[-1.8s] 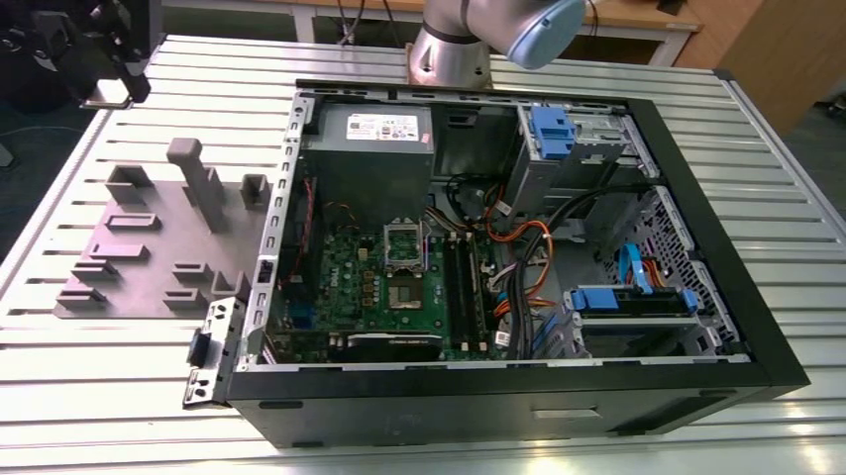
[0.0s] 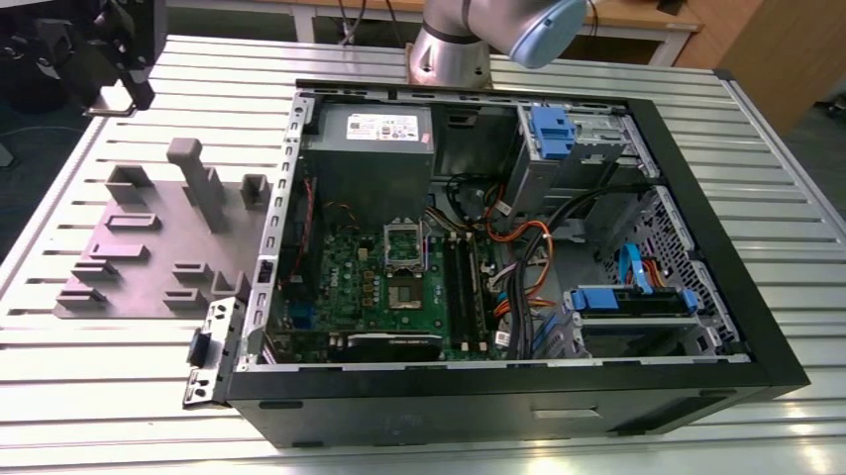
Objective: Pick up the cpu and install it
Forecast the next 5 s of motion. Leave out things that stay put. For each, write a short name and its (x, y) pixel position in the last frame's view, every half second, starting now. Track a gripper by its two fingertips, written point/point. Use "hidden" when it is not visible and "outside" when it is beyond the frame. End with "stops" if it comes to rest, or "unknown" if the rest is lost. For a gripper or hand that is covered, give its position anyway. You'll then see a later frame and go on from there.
square silver CPU: (112, 100) (119, 101) (125, 101) (131, 101) (140, 102) (152, 103) (164, 104) (175, 105) (185, 105) (196, 105) (203, 106)
gripper: (148, 113)/(101, 112) (157, 113)/(110, 112) (165, 114)/(118, 112) (168, 114)/(121, 112) (169, 114)/(122, 112) (169, 114)/(122, 112) (199, 114)/(152, 112) (202, 114)/(156, 113) (220, 115)/(174, 113) (233, 115)/(187, 113) (234, 115)/(188, 113)

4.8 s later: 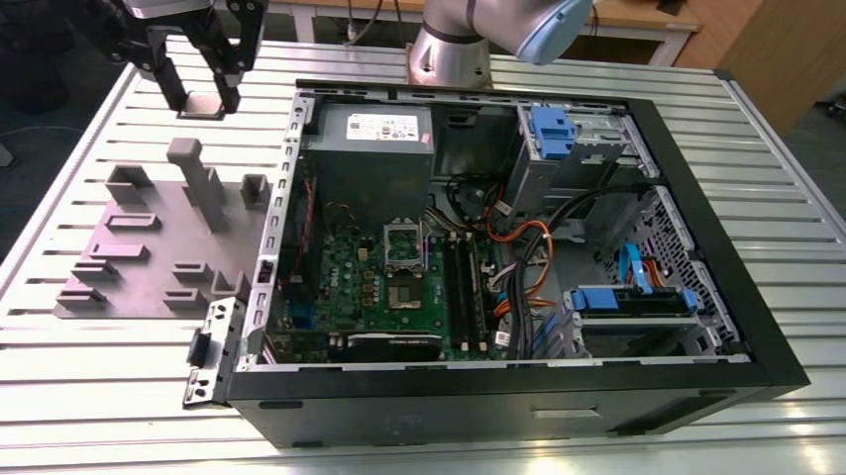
square silver CPU: (202, 106) (204, 106) (208, 106) (210, 107) (214, 107) (223, 107) (230, 107) (235, 107) (238, 107) stops
gripper: (234, 115)/(188, 113) (235, 115)/(189, 113) (241, 115)/(195, 113) (241, 115)/(195, 113) (245, 115)/(199, 113) (254, 115)/(208, 114) (261, 115)/(216, 114) (262, 115)/(217, 114) (268, 116)/(223, 114) stops

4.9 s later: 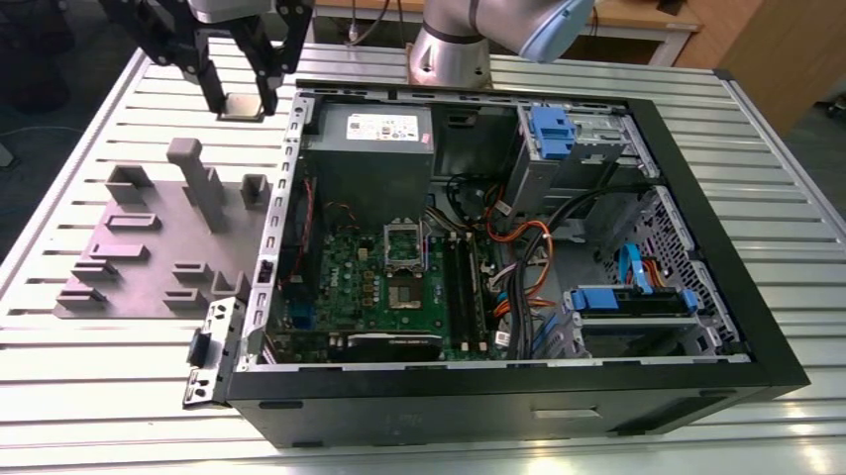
square silver CPU: (242, 108) (241, 110) (240, 113) (239, 114) (239, 115) (246, 116) (249, 116) (252, 116) stops
gripper: (272, 116)/(227, 114) (271, 118)/(226, 117) (271, 121)/(225, 119) (270, 123)/(224, 121) (270, 124)/(224, 122) (274, 124)/(228, 122) (281, 124)/(235, 123) (281, 124)/(236, 123) stops

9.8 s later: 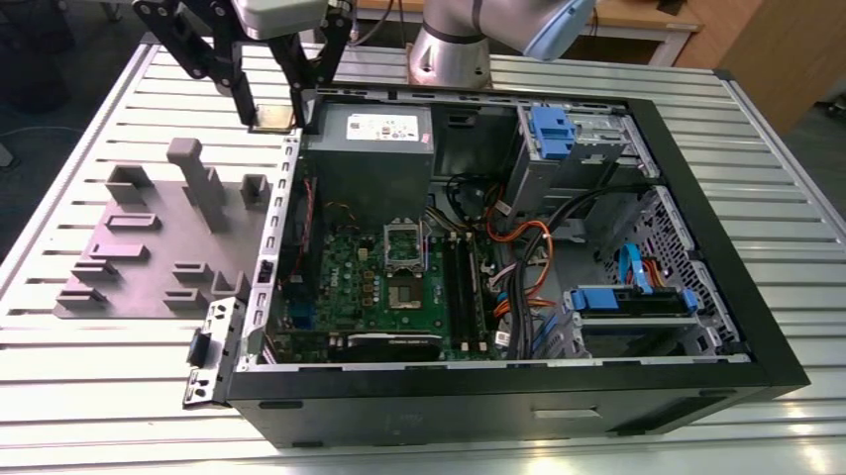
gripper: (303, 127)/(257, 126) (303, 127)/(257, 126) (302, 133)/(256, 131) (302, 134)/(255, 132) (303, 134)/(257, 133) (306, 134)/(260, 133) (308, 134)/(261, 133) (309, 134)/(262, 133) (313, 134)/(267, 133) stops

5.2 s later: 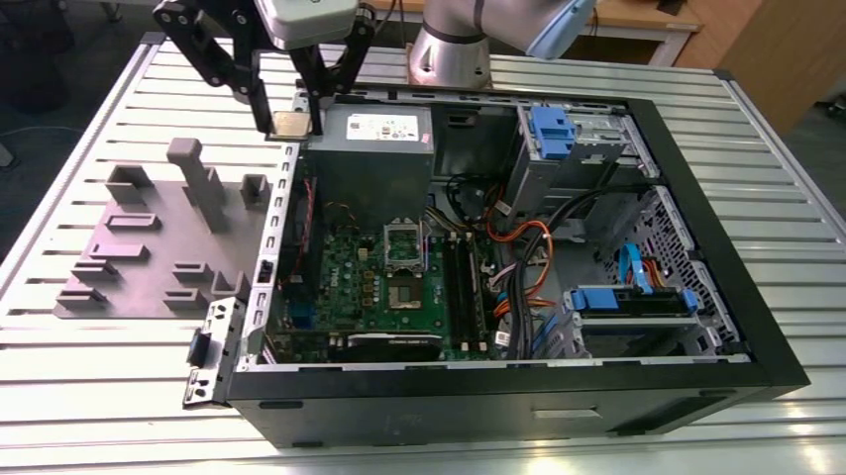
square silver CPU: (291, 125) (292, 125) (294, 125) (296, 125) (300, 126) (304, 126) (307, 127) (311, 127) stops
gripper: (319, 134)/(273, 133) (321, 134)/(275, 133) (323, 134)/(277, 133) (325, 134)/(279, 133) (327, 134)/(281, 133) (331, 135)/(285, 133) (336, 135)/(290, 133) (339, 135)/(293, 133) stops

